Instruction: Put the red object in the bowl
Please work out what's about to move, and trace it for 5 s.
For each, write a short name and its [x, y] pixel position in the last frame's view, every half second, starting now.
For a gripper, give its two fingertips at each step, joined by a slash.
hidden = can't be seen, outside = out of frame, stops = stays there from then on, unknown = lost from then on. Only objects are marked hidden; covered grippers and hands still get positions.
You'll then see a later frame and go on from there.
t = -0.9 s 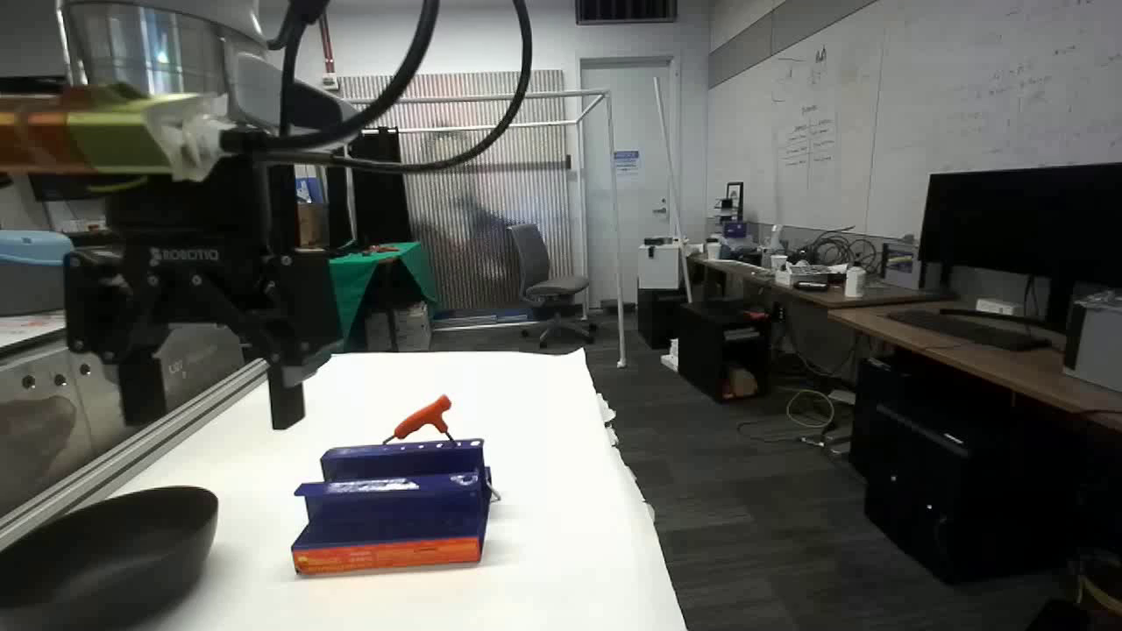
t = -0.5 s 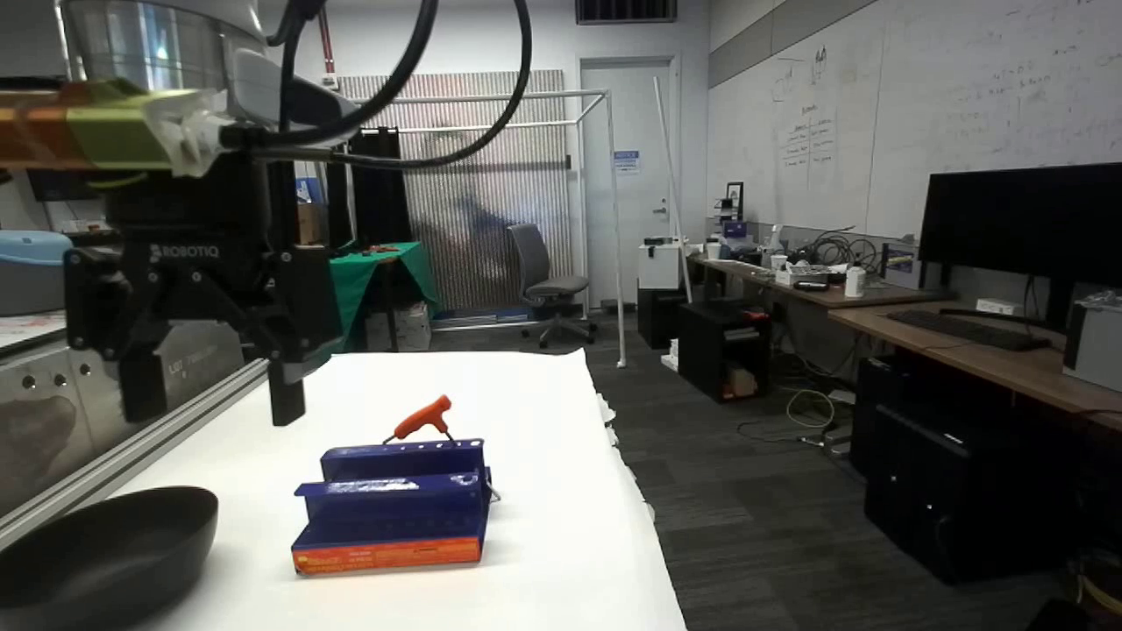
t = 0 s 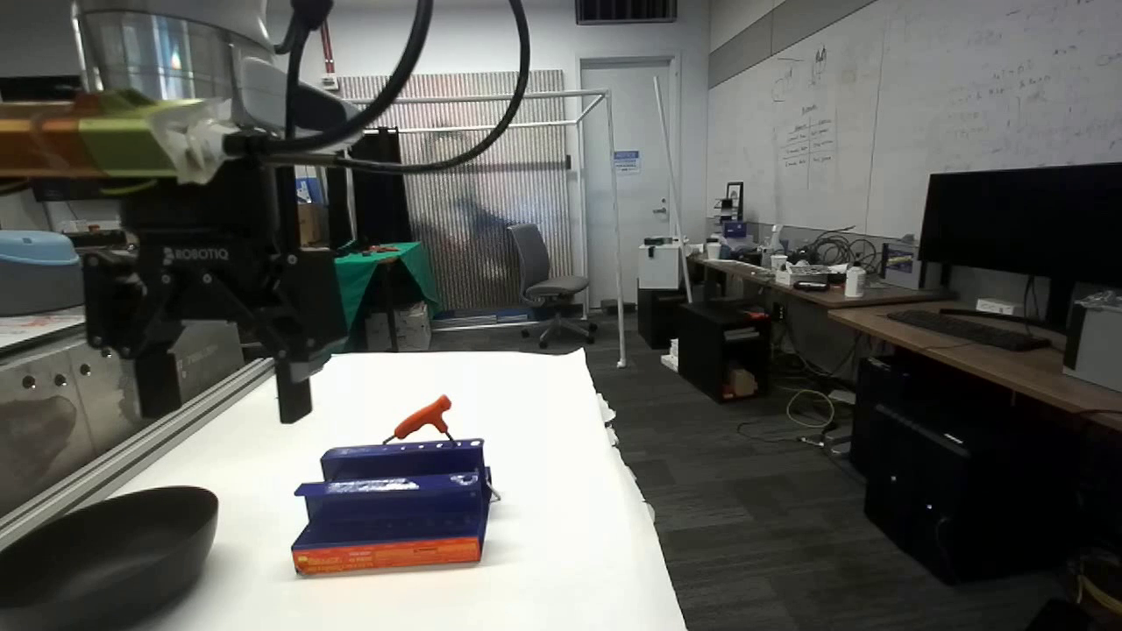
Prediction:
red T-handle hex key: [437, 429] [437, 429] [437, 429] [437, 429] [439, 427] [434, 413] [389, 387] [314, 356] [246, 368] [181, 423] [97, 505]
blue and orange tool holder: [394, 507] [394, 507] [394, 507] [394, 507] [396, 505] [405, 497] [409, 491] stops
gripper: [293, 418]/[168, 415] [378, 355]/[302, 346] [437, 380]/[393, 367] [444, 413]/[413, 398] [432, 419]/[421, 412] [443, 405]/[437, 401] [396, 374]/[391, 372] [328, 339]/[321, 339] [249, 318]/[239, 315] [197, 414]/[183, 407] [104, 493]/[87, 481]

